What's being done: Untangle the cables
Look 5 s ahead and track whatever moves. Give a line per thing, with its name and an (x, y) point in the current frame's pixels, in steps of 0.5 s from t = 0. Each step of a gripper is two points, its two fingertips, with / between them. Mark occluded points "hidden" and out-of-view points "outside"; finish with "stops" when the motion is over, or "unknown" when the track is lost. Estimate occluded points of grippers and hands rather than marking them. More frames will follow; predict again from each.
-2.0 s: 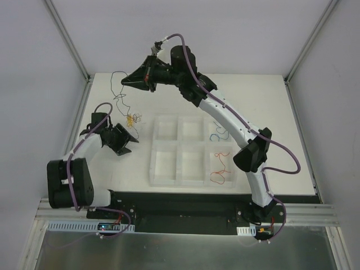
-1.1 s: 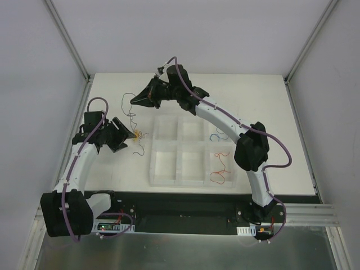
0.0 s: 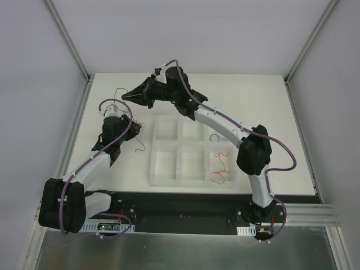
black cable: (128, 116) (125, 104) (128, 103) (131, 102) (143, 110) (153, 121) (152, 120) (152, 120) (151, 118) (167, 101) (172, 89)
yellow cable: (137, 124) (131, 118) hidden hidden (141, 145) (147, 142) (147, 143) (147, 143) (137, 135) (95, 122) (65, 146)
white cable: (140, 125) (136, 120) (134, 127) (135, 130) (145, 148) (146, 147) (146, 148) (146, 148) (137, 141) (120, 122) (87, 156)
robot's left gripper: (134, 128)/(139, 125) (129, 125)/(132, 123) (127, 133)/(134, 126) (129, 130)/(135, 126) (137, 144)/(142, 140) (127, 154)/(135, 147) (131, 144)/(140, 136) (143, 142)/(148, 137) (133, 131)/(134, 131) (80, 124)/(81, 123) (50, 143)/(51, 142)
robot's right gripper: (122, 97)/(122, 97) (121, 82)/(121, 82) (129, 78)/(129, 78) (134, 77)/(134, 77) (151, 83)/(151, 83) (161, 108)/(161, 108) (160, 109)/(160, 109) (159, 109)/(159, 109) (161, 106)/(161, 106) (193, 85)/(193, 85) (203, 63)/(203, 63)

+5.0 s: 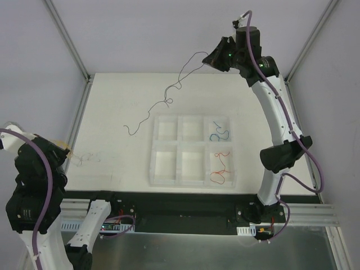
black cable: (172, 88) (208, 80) (230, 78) (245, 83) (233, 82) (220, 81) (209, 78) (208, 65) (210, 60) (212, 55) (233, 48)
yellow cable: (63, 148) (52, 147) hidden hidden hidden hidden (114, 156) stops
white cable: (84, 158) (87, 147) (94, 144) (80, 153) (96, 154) (112, 155) (126, 155) (126, 155) (126, 155) (126, 155) (121, 156)
robot's left gripper: (49, 143)/(50, 143) (27, 150)/(28, 149) (30, 147)/(31, 146) (21, 150)/(22, 149) (77, 146)/(78, 145) (93, 143)/(110, 130) (140, 122)/(151, 120) (162, 123)/(171, 128) (168, 124)/(176, 129) (176, 128)/(177, 129) (120, 134)/(120, 134)
robot's right gripper: (205, 61)/(205, 61) (249, 48)/(249, 48) (275, 52)/(275, 52) (290, 60)/(290, 60) (256, 60)/(256, 60) (230, 56)/(230, 56) (231, 48)/(231, 48) (236, 29)/(236, 29) (241, 18)/(241, 18) (247, 9)/(247, 9) (276, 11)/(276, 11)

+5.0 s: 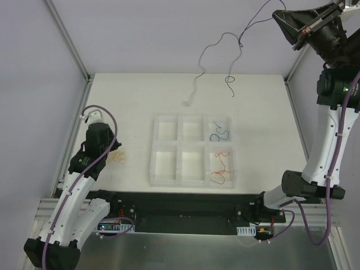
black cable: (234, 47) (258, 81) (216, 132) (218, 138) (201, 125) (196, 128) (196, 118) (193, 114) (194, 122) (199, 127) (190, 128)
white cable: (121, 156) (121, 157) (120, 157) (120, 157) (120, 156) (118, 153) (117, 151) (115, 151) (111, 151) (109, 149) (108, 145)
robot's left gripper: (115, 138)/(116, 138) (110, 153)/(111, 152) (116, 148)/(117, 148) (117, 144)/(118, 143) (117, 143)/(117, 142) (112, 131)/(112, 131) (112, 129)/(112, 128) (105, 122)/(106, 122) (96, 116)/(97, 116) (96, 112)/(97, 112) (95, 107)/(96, 107)
robot's right gripper: (275, 12)/(275, 12) (265, 54)/(265, 54) (235, 101)/(235, 101) (222, 118)/(222, 118) (215, 103)/(215, 103) (204, 112)/(204, 112) (207, 91)/(207, 91) (199, 99)/(199, 99) (203, 118)/(203, 118) (211, 125)/(211, 125) (192, 120)/(192, 120)

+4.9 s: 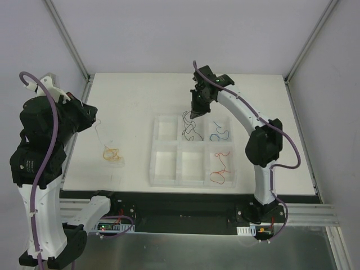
yellow cable: (112, 154) (119, 161) (131, 166) (131, 165) (132, 165) (141, 149) (138, 141) (145, 135) (138, 132) (134, 135) (124, 154)
white cable: (108, 146) (110, 141) (116, 141) (118, 141) (120, 139) (133, 126) (135, 111) (131, 103) (126, 97) (125, 90) (232, 35)
robot's left gripper: (95, 107)/(95, 107) (96, 98)/(97, 98) (100, 96)/(100, 96) (109, 101)/(110, 101) (110, 102)/(110, 101) (88, 124)/(109, 113) (118, 151)/(130, 143) (133, 141)/(139, 137) (136, 146)/(144, 139) (140, 144)/(140, 144) (120, 162)/(120, 162)
robot's right gripper: (192, 118)/(192, 118) (195, 131)/(199, 131) (186, 118)/(197, 116) (121, 142)/(131, 128) (115, 147)/(118, 144) (120, 110)/(120, 110) (119, 91)/(119, 91) (119, 84)/(119, 84) (118, 78)/(118, 78) (119, 71)/(119, 71) (228, 9)/(228, 9)

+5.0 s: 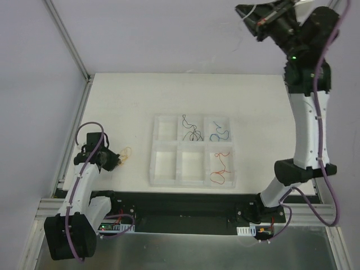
yellow cable: (123, 155) (117, 156) (124, 155) (125, 154) (126, 152) (127, 150) (129, 148) (133, 134) (154, 134) (164, 138) (167, 136)
white cable: (239, 31) (260, 73) (233, 112) (229, 125) (212, 135) (199, 144) (193, 160) stops
robot's left gripper: (118, 163)/(119, 162) (112, 161)/(112, 160) (118, 160)/(119, 159) (120, 158)/(120, 157) (120, 154)/(121, 154) (121, 153)/(122, 152) (123, 153)/(124, 152) (124, 137)/(125, 137) (149, 132)/(150, 131) (161, 138)/(162, 137) (158, 143)/(159, 142)
robot's right gripper: (235, 7)/(235, 7) (246, 57)/(246, 57) (229, 99)/(229, 99) (218, 101)/(218, 101) (202, 122)/(202, 122) (195, 134)/(195, 134) (191, 159)/(191, 159) (193, 156)/(205, 152) (180, 143)/(193, 140) (168, 135)/(176, 137) (178, 137)/(178, 137)

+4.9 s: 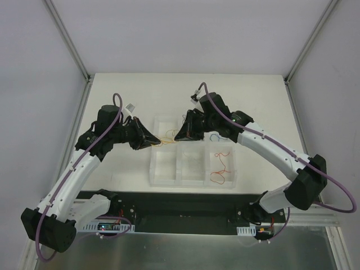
yellow cable: (166, 139) (174, 116) (177, 109) (164, 124) (168, 127) (173, 129) (171, 126) (165, 132) (166, 171) (165, 166) (164, 159)
robot's left gripper: (160, 141)/(160, 140) (147, 152)/(150, 149) (141, 149)/(151, 142) (153, 132)/(157, 128) (143, 133)/(151, 126) (157, 142)/(163, 138) (158, 142)/(159, 142) (155, 154)/(155, 153) (150, 168)/(151, 167) (150, 151)/(151, 150) (158, 154)/(159, 154)
robot's right gripper: (175, 139)/(175, 139) (187, 109)/(187, 109) (184, 104)/(184, 104) (173, 116)/(173, 116) (175, 119)/(175, 119) (178, 121)/(178, 121) (179, 119)/(179, 119) (178, 107)/(178, 107) (176, 92)/(176, 93) (188, 101)/(189, 101) (196, 97)/(196, 98)

